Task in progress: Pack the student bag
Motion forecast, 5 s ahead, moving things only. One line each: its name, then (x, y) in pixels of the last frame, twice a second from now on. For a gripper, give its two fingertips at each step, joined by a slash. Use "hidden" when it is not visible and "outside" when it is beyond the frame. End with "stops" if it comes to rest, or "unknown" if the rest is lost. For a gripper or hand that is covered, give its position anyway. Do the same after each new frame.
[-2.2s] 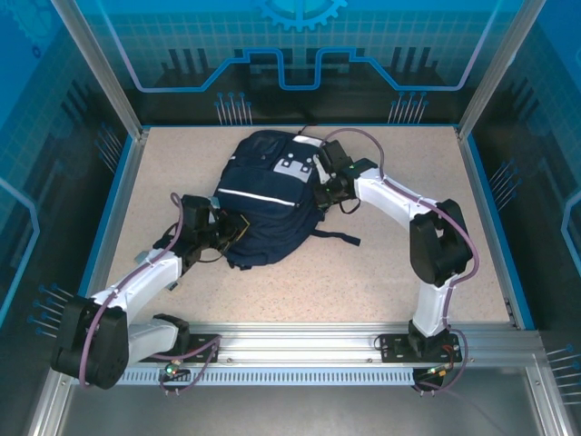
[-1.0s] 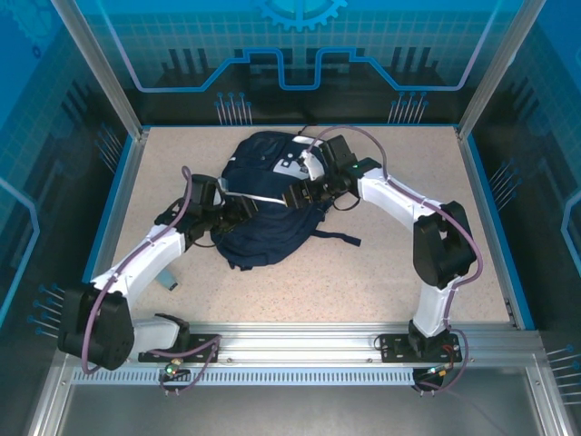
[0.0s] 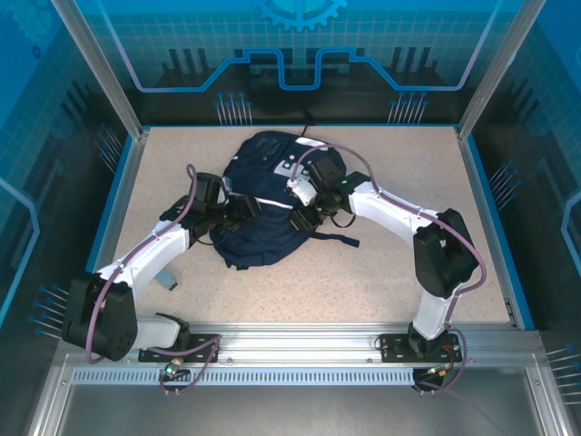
navy blue backpack: (274, 196) (279, 196) (283, 195) (283, 195) (284, 195) (285, 195) (286, 195) (286, 195) (285, 195) (289, 195) (296, 195)
robot's left gripper: (245, 218)/(258, 209) (248, 213)/(262, 206) (288, 183)/(296, 182) (305, 183)/(310, 182) (305, 184)/(309, 183) (288, 187)/(301, 181) (294, 223)/(309, 222) (302, 224)/(309, 224) (303, 223)/(303, 223) (278, 222)/(278, 222) (267, 222)/(267, 222)
robot's right gripper: (295, 223)/(299, 219) (315, 209)/(316, 209) (325, 206)/(325, 206) (320, 220)/(320, 220) (305, 229)/(306, 228) (323, 213)/(340, 214) (323, 205)/(338, 213) (323, 205)/(337, 213) (311, 201)/(320, 207) (312, 205)/(314, 206) (335, 195)/(345, 200)

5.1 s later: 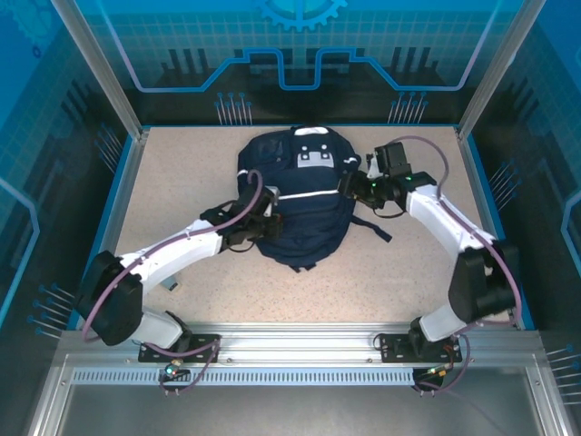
robot's left gripper: (277, 225)/(277, 225) (312, 231)/(312, 231) (304, 232)/(304, 232) (279, 229)/(281, 229) (294, 234)/(304, 237) (295, 233)/(302, 235) (295, 235)/(295, 235) (273, 227)/(273, 227) (212, 218)/(244, 211) (144, 256)/(169, 232) (140, 264)/(158, 243)
robot's right gripper: (341, 189)/(355, 196) (340, 204)/(355, 215) (342, 204)/(348, 209) (346, 205)/(350, 208) (338, 199)/(340, 200) (336, 194)/(338, 196) (341, 198)/(342, 198) (340, 198)/(342, 199) (337, 191)/(359, 203) stops

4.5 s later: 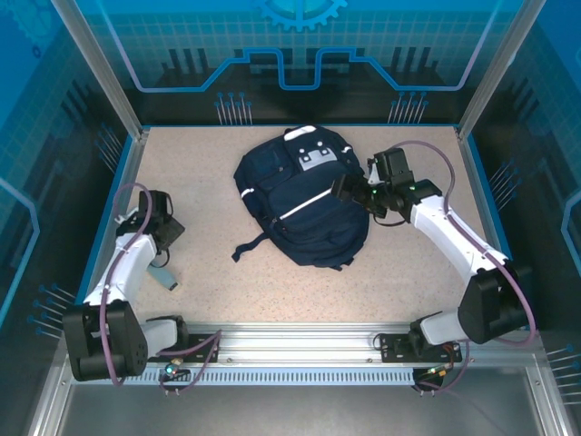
light blue stapler: (156, 271) (156, 271) (188, 265) (221, 260) (222, 260) (222, 260) (226, 259) (233, 257) (254, 229) (294, 201) (362, 195)
robot's left gripper: (144, 256)/(168, 232) (140, 264)/(158, 243) (161, 254)/(169, 246) (210, 249)/(220, 243) (188, 235)/(212, 217) (154, 236)/(177, 212) (148, 236)/(171, 211) (148, 236)/(171, 211) (151, 233)/(174, 208) (197, 218)/(225, 206) (284, 209)/(310, 223)
robot's right gripper: (336, 191)/(362, 204) (334, 190)/(359, 202) (337, 190)/(362, 202) (337, 191)/(362, 203) (297, 206)/(326, 206) (221, 235)/(248, 225) (216, 258)/(236, 248) (227, 257)/(236, 252) (231, 246)/(241, 241) (290, 195)/(301, 194) (365, 190)/(375, 193)

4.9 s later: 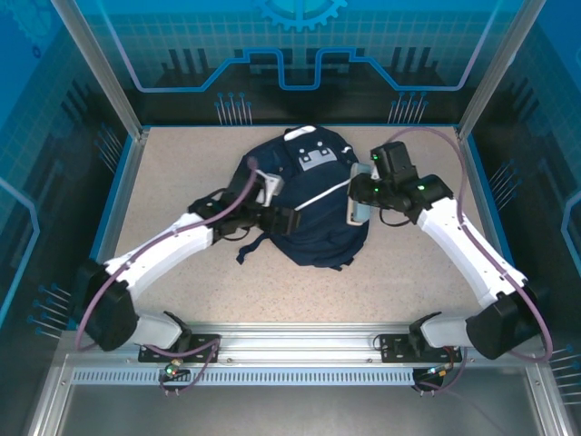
navy blue backpack: (305, 196) (305, 196) (305, 196) (305, 196) (305, 196) (307, 197) (312, 201) (316, 203) (313, 199) (309, 196) (307, 193)
light blue stapler: (360, 193) (371, 199) (377, 204) (362, 204) (342, 203) (326, 196) (328, 200) (330, 203) hidden hidden hidden
robot's left gripper: (265, 210)/(293, 219) (315, 201)/(335, 219) (317, 201)/(327, 210) (315, 192)/(318, 194) (315, 183)/(316, 184) (318, 177)/(319, 178) (325, 177)/(325, 177) (327, 181)/(328, 181) (327, 180)/(328, 180) (319, 173)/(324, 175) (286, 186)/(309, 188)
robot's right gripper: (354, 189)/(365, 191) (376, 196)/(386, 200) (374, 197)/(383, 201) (361, 198)/(368, 203) (343, 196)/(348, 202) (320, 181)/(326, 189) (329, 185)/(340, 199) (332, 201)/(342, 210) (319, 205)/(323, 209) (310, 189)/(317, 195) (355, 205)/(368, 217)

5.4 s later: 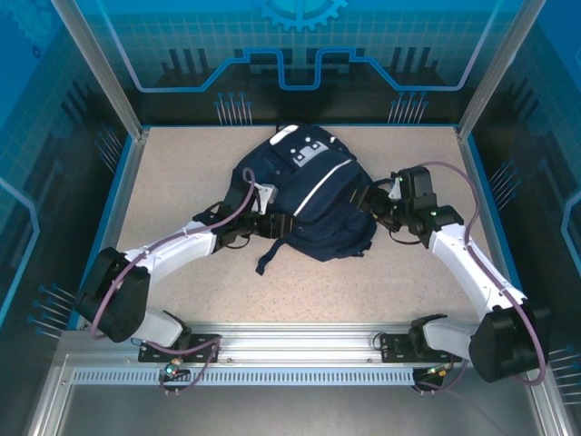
navy blue backpack: (307, 193) (307, 193) (307, 193) (306, 193) (303, 195) (292, 197) (285, 199) stops
robot's left gripper: (271, 219)/(289, 223) (285, 217)/(292, 221) (287, 223)/(294, 229) (289, 228)/(289, 228) (290, 232)/(290, 232) (298, 245)/(298, 245) (289, 235)/(302, 241) (255, 228)/(274, 225) (256, 230)/(273, 221) (266, 222)/(273, 216) (271, 216)/(271, 216)
robot's right gripper: (355, 200)/(374, 213) (345, 200)/(365, 212) (341, 202)/(361, 214) (339, 207)/(359, 218) (331, 221)/(340, 225) (319, 226)/(323, 229) (329, 223)/(342, 229) (303, 238)/(319, 235) (292, 245)/(303, 241) (303, 239)/(304, 239) (319, 231)/(319, 231)

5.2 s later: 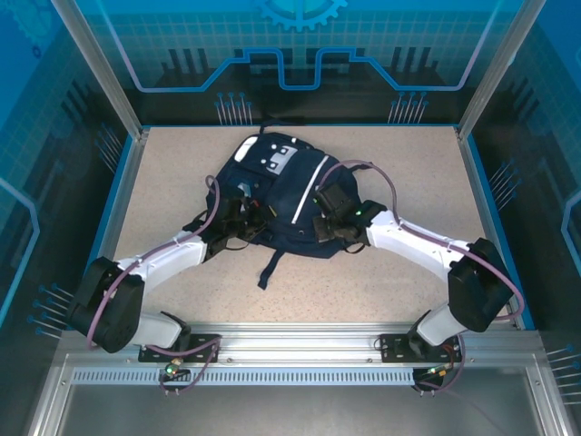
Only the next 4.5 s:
navy blue backpack: (285, 196) (285, 193) (283, 196) (277, 198) (277, 198) (278, 196) (284, 195) (297, 199) stops
robot's left gripper: (272, 214)/(272, 214) (270, 211)/(270, 210) (234, 203)/(243, 196) (224, 216)/(232, 205) (236, 212)/(238, 208) (239, 209)/(239, 209) (243, 207)/(243, 207) (230, 207)/(240, 196) (244, 215)/(250, 203) (242, 216)/(250, 202)
robot's right gripper: (324, 225)/(324, 225) (320, 217)/(321, 217) (282, 231)/(282, 231) (259, 224)/(259, 223) (259, 224)/(260, 224) (293, 215)/(293, 214) (320, 210)/(321, 210) (291, 233)/(291, 233) stops

